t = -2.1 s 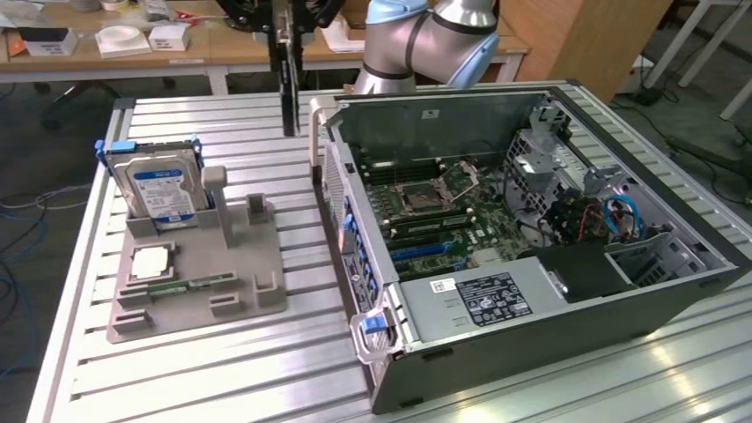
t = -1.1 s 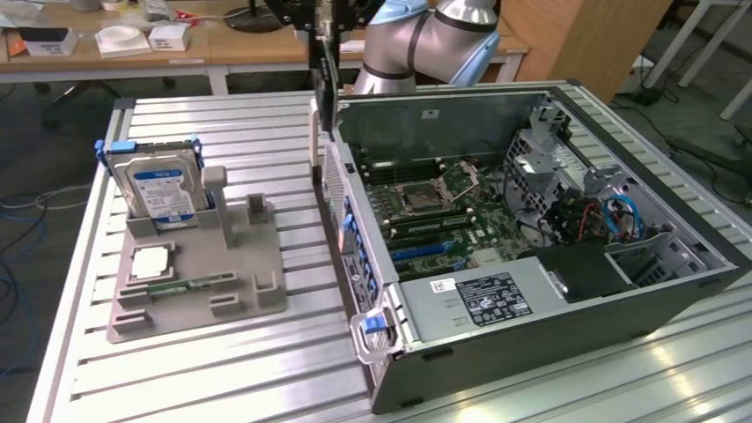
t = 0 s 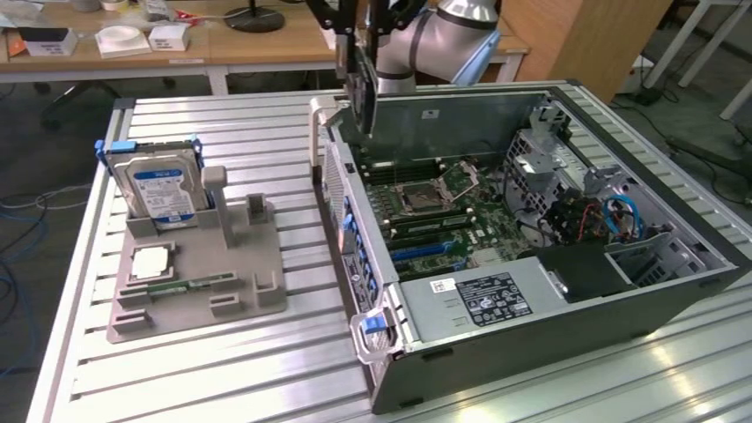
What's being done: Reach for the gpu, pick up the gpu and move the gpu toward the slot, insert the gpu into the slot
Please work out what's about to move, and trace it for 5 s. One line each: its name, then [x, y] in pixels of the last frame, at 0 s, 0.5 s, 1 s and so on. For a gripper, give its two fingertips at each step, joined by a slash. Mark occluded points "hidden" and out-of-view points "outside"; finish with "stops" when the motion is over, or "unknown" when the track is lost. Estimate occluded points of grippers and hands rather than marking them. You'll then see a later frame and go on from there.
graphics card: [363, 83] [380, 83] [397, 83] [415, 83] [434, 83] [453, 83] [471, 82] [488, 81] [505, 81] [511, 81] [514, 80]
gripper: [366, 73]/[351, 73] [384, 74]/[368, 74] [400, 74]/[385, 74] [418, 74]/[404, 75] [438, 74]/[423, 74] [456, 74]/[442, 74] [474, 73]/[461, 74] [492, 73]/[479, 73] [509, 73]/[496, 73] [522, 72]/[509, 72] [522, 72]/[509, 73]

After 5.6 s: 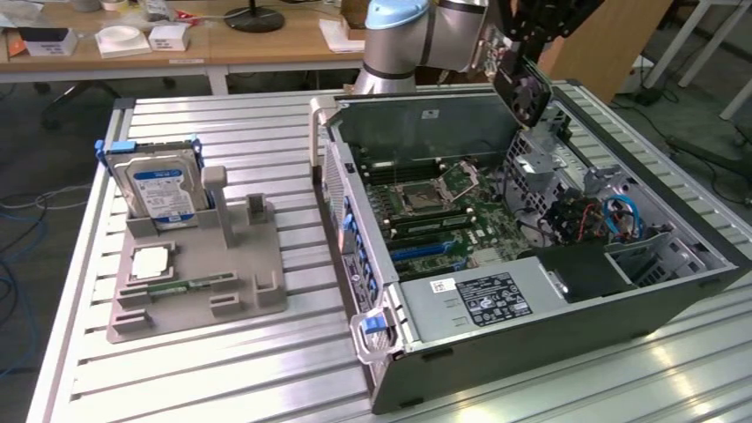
graphics card: [517, 80] [516, 80] [515, 80] [512, 80] [511, 80] [509, 80] [508, 80] [506, 80] stops

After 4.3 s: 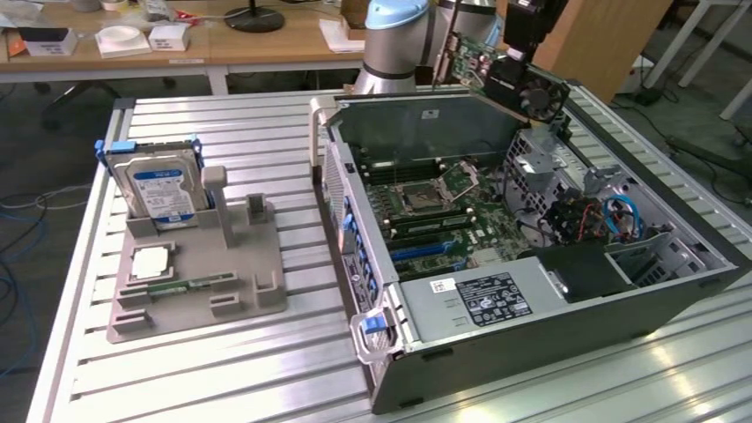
graphics card: [504, 80] [502, 81] [500, 83] [498, 84] [497, 86] [496, 87] [494, 89] [492, 91] [491, 93] stops
gripper: [514, 75]/[509, 79] [514, 75]/[509, 81] [513, 77]/[508, 82] [512, 78]/[508, 83] [510, 80]/[508, 86] [508, 82]/[507, 88] [507, 84]/[507, 90] [505, 86]/[507, 93] stops

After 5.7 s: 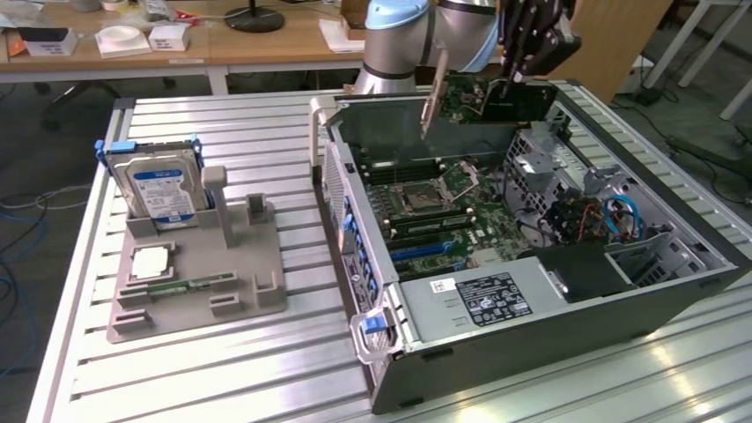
graphics card: [491, 100] [492, 102] [494, 105] [491, 109] [485, 114] [478, 119] [472, 126] [470, 133] [468, 141] [466, 148] [463, 154]
gripper: [503, 92]/[508, 99] [505, 93]/[510, 101] [507, 94]/[513, 102] [503, 98]/[509, 106] [497, 104]/[502, 112] [489, 110]/[494, 117] [483, 116]/[488, 124] [480, 123]/[486, 131] [481, 132]/[486, 140] [478, 139]/[483, 147] [475, 145]/[480, 153]

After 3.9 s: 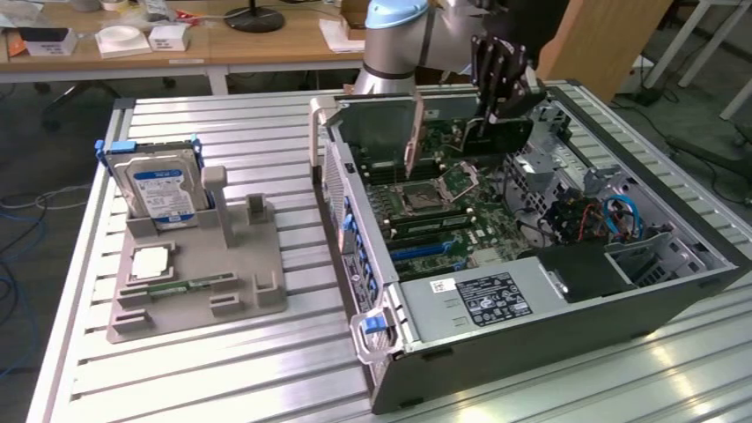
graphics card: [469, 140] [466, 146] [463, 153] [461, 160] [453, 166] [448, 172] [445, 179] [446, 185] [447, 191] [448, 197] [444, 203]
gripper: [480, 130]/[486, 138] [478, 138]/[483, 146] [475, 144]/[480, 152] [471, 149]/[476, 158] [464, 156]/[468, 164] [458, 162]/[463, 170] [455, 166]/[460, 175] [455, 172]/[461, 180] [455, 180]/[461, 188] [457, 188]/[462, 197] [452, 194]/[457, 203]

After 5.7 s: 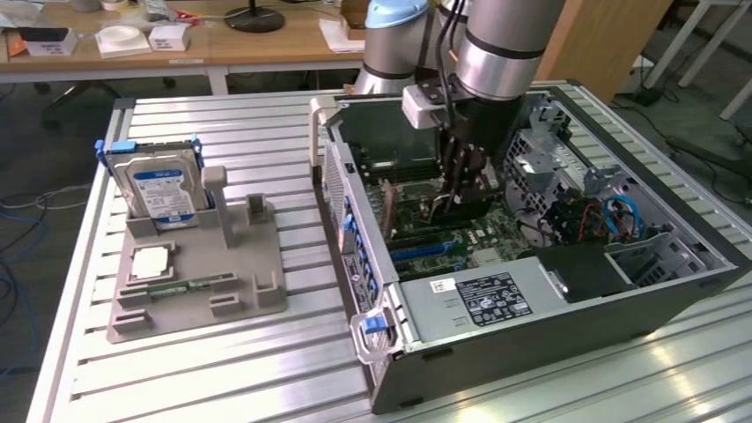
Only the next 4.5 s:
graphics card: [438, 211] [432, 217] [428, 221] [425, 224] [423, 226] [421, 227] stops
gripper: [447, 203]/[452, 212] [442, 209]/[447, 218] [437, 213]/[442, 222] [435, 217]/[440, 226] [433, 219]/[437, 227] [432, 219]/[436, 228] stops

